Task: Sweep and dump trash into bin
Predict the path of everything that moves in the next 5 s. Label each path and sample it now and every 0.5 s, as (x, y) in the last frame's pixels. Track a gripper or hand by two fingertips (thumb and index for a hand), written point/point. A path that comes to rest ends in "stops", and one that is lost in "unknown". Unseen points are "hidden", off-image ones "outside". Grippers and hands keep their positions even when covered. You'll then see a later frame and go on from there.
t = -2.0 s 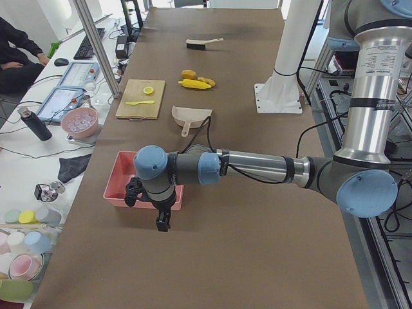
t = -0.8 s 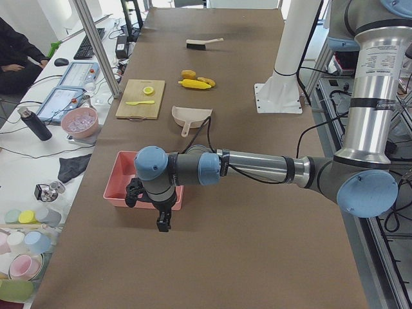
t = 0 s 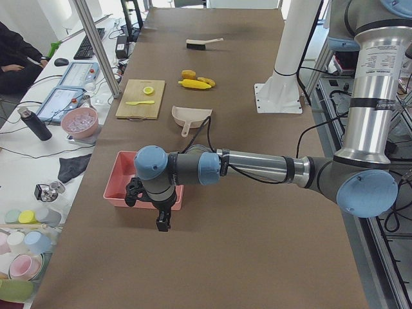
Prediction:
human hand on the right: (44, 65)/(47, 64) (44, 65)/(47, 64) (44, 65)/(47, 64) (44, 65)/(47, 64) (44, 65)/(47, 64) (44, 65)/(47, 64) (44, 64)/(48, 62) (45, 64)/(50, 61) (45, 63)/(50, 60) (46, 62)/(51, 58) (47, 61)/(53, 53)
robot's left gripper: (168, 226)/(172, 202) (167, 226)/(172, 202) (167, 226)/(172, 202) (168, 226)/(173, 202) (167, 226)/(172, 202) (167, 226)/(172, 202) (164, 223)/(169, 199) (152, 193)/(162, 173) (145, 161)/(161, 148) (148, 142)/(165, 132) (158, 125)/(174, 118)

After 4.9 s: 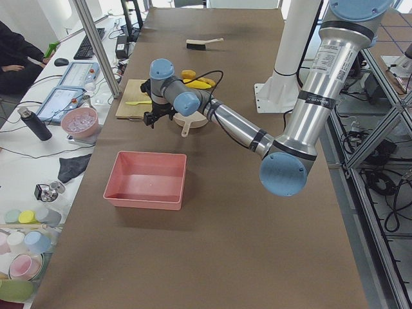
human hand on the right: (47, 61)/(53, 53) (47, 61)/(53, 53) (47, 61)/(53, 53) (47, 61)/(53, 54) (46, 63)/(51, 57) (46, 64)/(50, 60) stops
robot's left gripper: (153, 127)/(170, 120) (167, 119)/(183, 112) (170, 117)/(187, 111) (177, 118)/(193, 114) (176, 121)/(193, 120) (176, 123)/(193, 124) (180, 126)/(196, 127) (179, 127)/(195, 127) (180, 130)/(195, 130) (183, 133)/(194, 133) (184, 136)/(196, 137)

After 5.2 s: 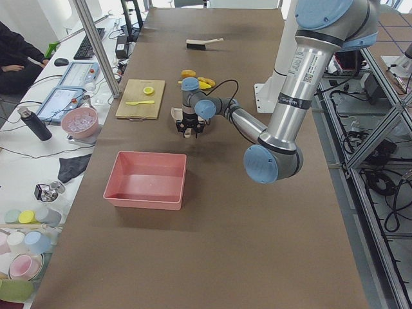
beige dustpan: (190, 120) (190, 120) (189, 120) (186, 120) (184, 117) (183, 114) (182, 113) stops
robot's left gripper: (185, 137)/(196, 137) (184, 135)/(195, 136) (182, 135)/(192, 135) (181, 135)/(188, 136) (181, 131)/(187, 131) (180, 129)/(186, 129) stops
robot's right gripper: (206, 7)/(208, 2) (206, 7)/(208, 2) (206, 7)/(208, 2) (206, 7)/(208, 2) (205, 7)/(207, 2) (203, 7)/(205, 3) (203, 14)/(204, 10) (202, 28)/(202, 22) (207, 35)/(208, 29) (210, 39)/(211, 34) (213, 44)/(214, 39)

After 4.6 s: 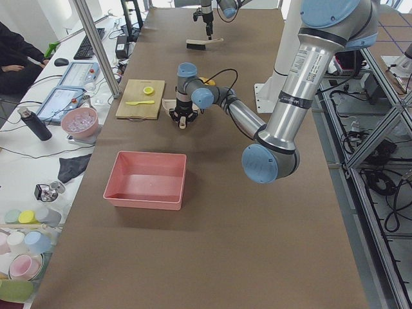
beige dustpan: (181, 111) (181, 111) (181, 111) (180, 107) (182, 104) (186, 102) (190, 99) (194, 98) (197, 98) stops
hand brush with black bristles: (201, 44) (201, 44) (201, 44) (198, 43) (196, 43) (196, 45) (200, 48) (204, 50) (207, 53) (207, 56) (205, 60)
robot's left gripper: (179, 126)/(185, 126) (179, 126)/(186, 126) (179, 126)/(186, 127) (179, 124)/(185, 124) (179, 116)/(186, 116) (187, 113)/(193, 113) (190, 109)/(196, 110) (191, 108)/(197, 109) (195, 110)/(201, 111) stops
robot's right gripper: (211, 41)/(212, 35) (214, 45)/(215, 40) (216, 47)/(217, 45) (215, 46)/(215, 44) (212, 46)/(212, 45) (213, 46)/(214, 45) (217, 48)/(218, 47) (222, 51)/(222, 49) (225, 53)/(226, 51) (226, 54)/(227, 52) (227, 57)/(227, 55)

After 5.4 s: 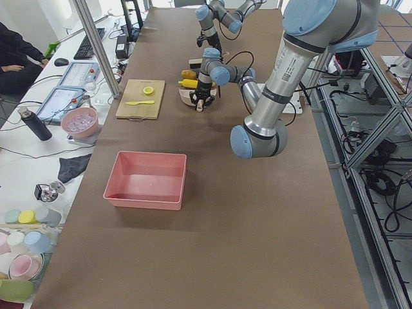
hand brush with black bristles: (203, 62) (203, 67) (203, 72) (203, 76) (202, 78) (200, 79) (198, 76) (193, 64) stops
robot's right gripper: (222, 62)/(222, 60) (223, 67)/(223, 64) (223, 72)/(223, 70) (224, 75)/(224, 72) (225, 78)/(225, 75) (223, 81)/(223, 79) (219, 75)/(219, 73) (213, 63)/(213, 61) (216, 62)/(216, 60) (211, 60)/(210, 58) (210, 63)/(209, 61)

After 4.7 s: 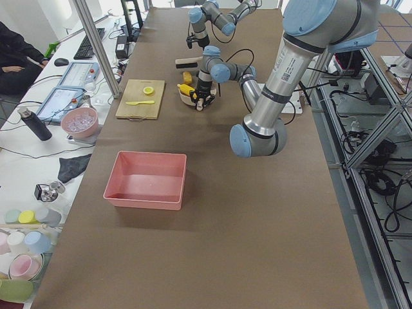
hand brush with black bristles: (191, 62) (192, 66) (194, 69) (196, 72) (197, 75) (197, 77) stops
orange-brown potato: (187, 77) (188, 78) (188, 79) (188, 80) (190, 82) (193, 84) (195, 86) (196, 87) stops
human hand on the left: (21, 66)/(24, 68) outside outside outside outside outside (20, 49)/(23, 54) (18, 58)/(22, 61) (17, 65)/(21, 68) stops
robot's right gripper: (210, 62)/(209, 60) (210, 63)/(210, 61) (212, 66)/(212, 63) (216, 70)/(215, 67) (217, 72)/(215, 70) (218, 76)/(217, 74) (220, 78)/(219, 76) (222, 81)/(221, 78) (222, 81)/(221, 79) (219, 79)/(219, 76) (223, 82)/(223, 80)

